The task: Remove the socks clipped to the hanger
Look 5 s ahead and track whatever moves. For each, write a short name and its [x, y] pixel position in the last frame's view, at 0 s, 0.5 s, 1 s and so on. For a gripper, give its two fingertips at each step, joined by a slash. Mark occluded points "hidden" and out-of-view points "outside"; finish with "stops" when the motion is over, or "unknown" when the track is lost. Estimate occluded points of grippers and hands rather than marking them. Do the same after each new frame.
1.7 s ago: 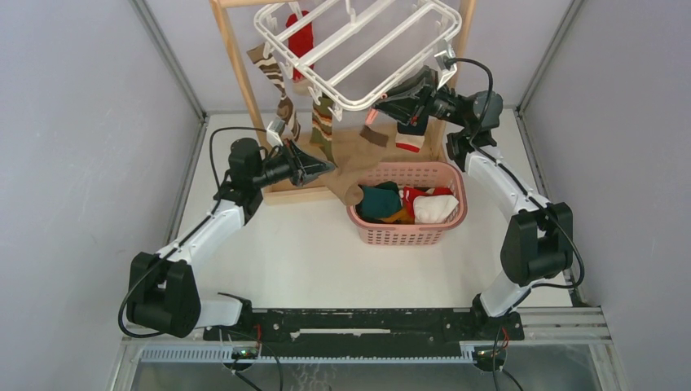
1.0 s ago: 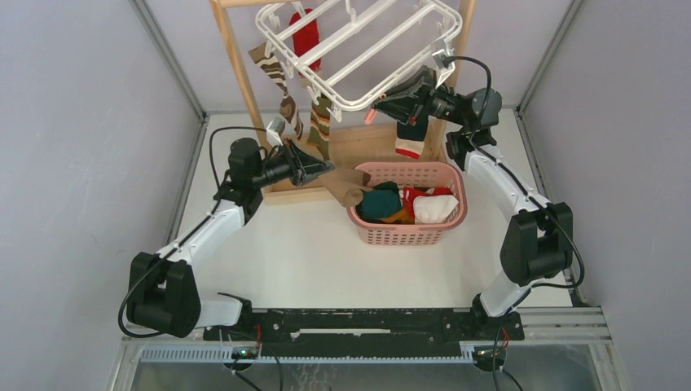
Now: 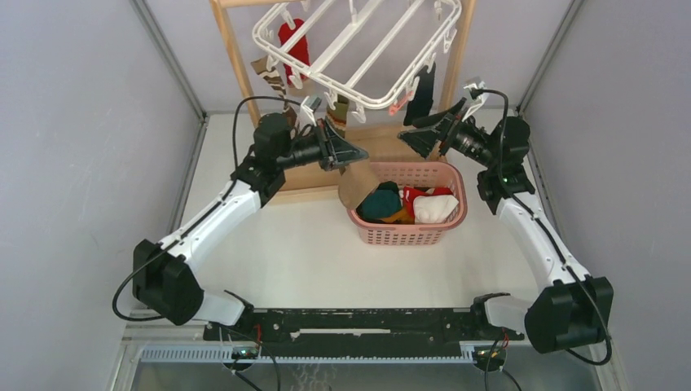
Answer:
tan sock: [357, 184] [379, 194] [389, 196] stops
navy sock with red and white toe: [420, 102] [430, 98] [421, 93] [420, 92] [424, 92] [427, 92] [429, 90] [433, 91] [427, 106] [424, 110] [424, 113]
red sock: [295, 56] [298, 60] [288, 60] [288, 61] [292, 63] [295, 64] [286, 65] [297, 71] [293, 64] [303, 61] [301, 62]
brown and cream striped sock: [278, 93] [278, 97] [276, 98] [277, 99] [279, 100] [280, 101] [277, 101] [282, 107] [276, 100] [279, 97] [282, 98]
robot's left gripper: [368, 155]/[368, 155] [377, 168]/[380, 166] [368, 177]/[384, 170] [354, 179]/[375, 174] [347, 184]/[370, 180] [343, 185]/[366, 183] [341, 185]/[365, 183] [333, 181]/[357, 179] [326, 188]/[350, 187] stops
robot's right gripper: [399, 133]/[412, 121] [417, 138]/[433, 129] [422, 131]/[441, 128] [422, 118]/[447, 118] [408, 105]/[434, 103] [406, 89]/[432, 90] [421, 91]/[422, 91] [422, 92]/[423, 92] [413, 112]/[413, 112] stops

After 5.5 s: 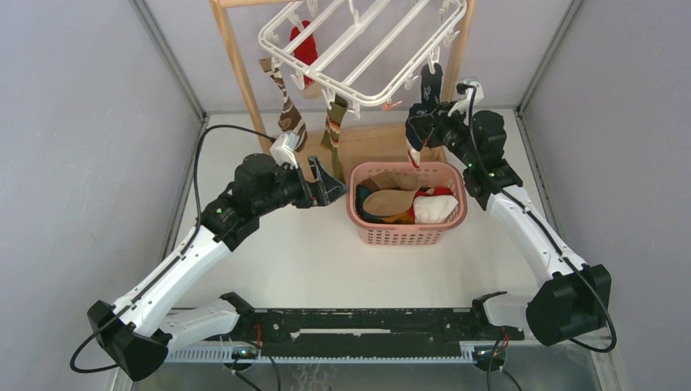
navy sock with red and white toe: [423, 114] [426, 115] [434, 119] [433, 118] [423, 117] [411, 121] [397, 135] [384, 142] [373, 146] [361, 149] [356, 149]
olive green striped sock: [335, 134] [334, 133] [326, 135] [328, 136] [326, 136] [322, 133] [310, 132] [303, 124] [301, 119] [299, 113] [299, 112]
red sock: [304, 56] [301, 62] [305, 55] [304, 56] [303, 53] [296, 52] [308, 39] [320, 37] [332, 37] [344, 37] [346, 37]
brown and cream striped sock: [285, 104] [285, 102] [279, 95] [281, 95] [277, 91] [274, 87] [274, 74] [282, 68] [291, 67] [301, 65] [302, 64]
robot's left gripper: [325, 190]/[348, 188] [317, 192]/[341, 189] [283, 210]/[309, 206] [279, 222]/[305, 218] [289, 231]/[312, 229] [289, 231]/[311, 231] [289, 229]/[314, 227] [293, 224]/[319, 221] [303, 212]/[327, 209] [311, 199]/[333, 197] [312, 196]/[334, 195]
robot's right gripper: [411, 119]/[411, 119] [416, 119]/[416, 119] [426, 122]/[427, 122] [425, 121]/[427, 121] [415, 123]/[418, 123] [401, 133]/[402, 134] [387, 157]/[387, 157] [372, 172]/[372, 172] [356, 176]/[357, 176] [350, 171]/[350, 171] [350, 165]/[351, 165]

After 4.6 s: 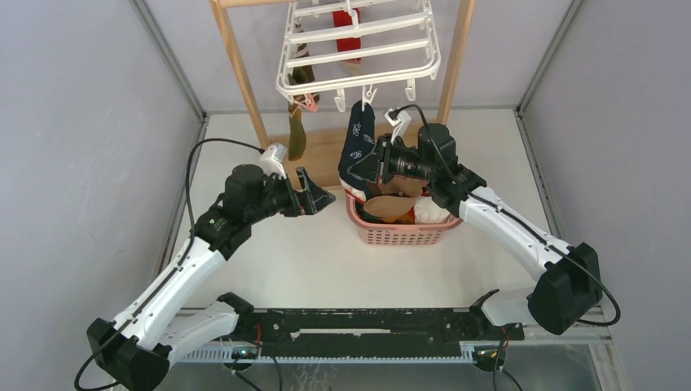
robot's left gripper: [311, 198]/[333, 197] [312, 195]/[334, 194] [311, 194]/[333, 193] [311, 196]/[333, 195] [310, 194]/[331, 194] [306, 173]/[329, 176] [319, 146]/[346, 154] [333, 124]/[363, 134] [342, 112]/[375, 125] [341, 105]/[374, 119] [343, 101]/[377, 115]

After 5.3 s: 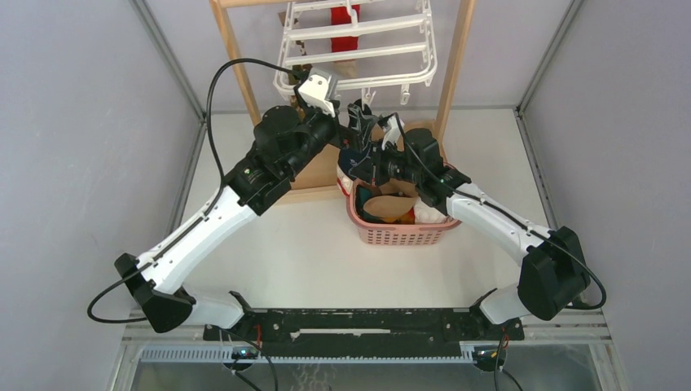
navy sock with red and white toe: [353, 151] [353, 151] [353, 152] [353, 152] [354, 156] [354, 159] [355, 163] [360, 175] [363, 183] [367, 189] [370, 195]
brown and cream striped sock: [300, 64] [301, 64] [301, 63] [305, 58] [305, 60] [305, 63] [304, 65] [306, 67] [307, 70] [309, 75] [310, 79]
robot's left gripper: [342, 103]/[376, 117] [347, 101]/[381, 114] [350, 94]/[384, 105] [356, 94]/[382, 102] [357, 93]/[377, 99] [359, 92]/[371, 96] [363, 87]/[368, 88] [359, 86]/[373, 91] [344, 87]/[376, 98] [338, 109]/[370, 121] [330, 130]/[361, 141]
robot's right gripper: [351, 171]/[351, 171] [350, 172]/[350, 172] [351, 174]/[351, 174] [350, 174]/[350, 174] [351, 175]/[351, 175] [350, 175]/[350, 175] [351, 177]/[351, 177] [355, 180]/[355, 180] [368, 181]/[368, 181] [381, 187]/[381, 187] [375, 197]/[375, 197]

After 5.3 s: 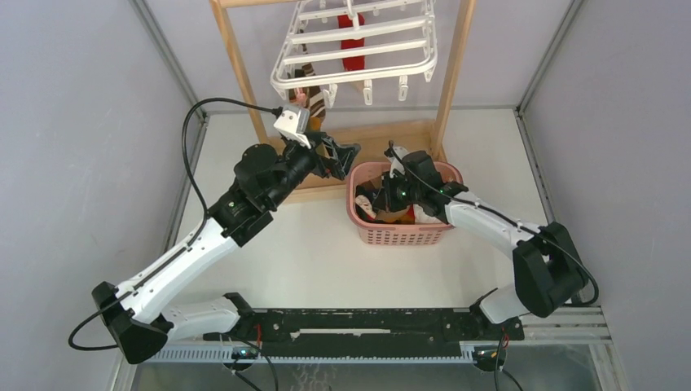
robot's left gripper: [328, 134]/[359, 145] [327, 135]/[357, 146] [325, 135]/[355, 146] [319, 136]/[349, 147] [313, 143]/[344, 154] [298, 155]/[331, 161] [288, 161]/[321, 161] [289, 159]/[320, 158] [284, 159]/[313, 157] [283, 163]/[311, 162] [274, 157]/[300, 154]
robot's right gripper: [375, 203]/[375, 203] [379, 197]/[380, 197] [382, 207]/[385, 207] [374, 214]/[390, 210] [373, 202]/[401, 194] [384, 205]/[411, 195] [387, 206]/[414, 195] [388, 208]/[415, 196] [389, 208]/[414, 196] stops

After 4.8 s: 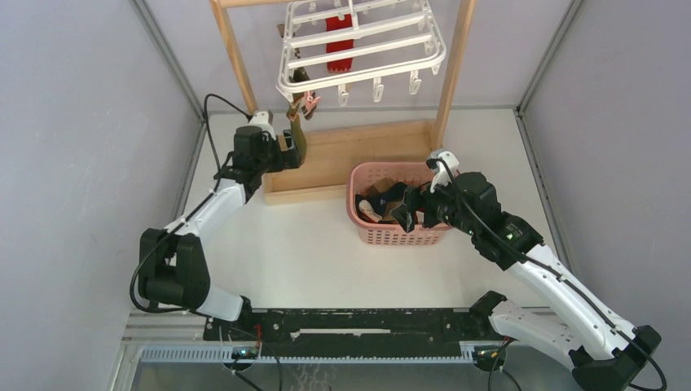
olive green striped sock: [297, 118] [306, 121] [301, 120] [302, 117] [304, 118] [305, 120] [310, 124] [321, 132] [331, 139] [334, 140] [339, 140]
red sock: [339, 44] [343, 43] [340, 42] [342, 43] [343, 43] [342, 42] [332, 45] [320, 51] [307, 59] stops
brown and cream striped sock: [301, 73] [304, 76] [304, 74] [304, 74] [308, 75] [306, 75] [301, 79] [291, 85] [279, 90] stops
robot's left gripper: [274, 158]/[300, 155] [279, 153]/[304, 150] [285, 146]/[310, 145] [294, 141]/[309, 142] [303, 145]/[305, 145] [311, 148]/[311, 148] [314, 148]/[314, 148] [325, 158]/[325, 158] [329, 167]/[329, 167] [329, 171]/[329, 171] [335, 176]/[335, 176]

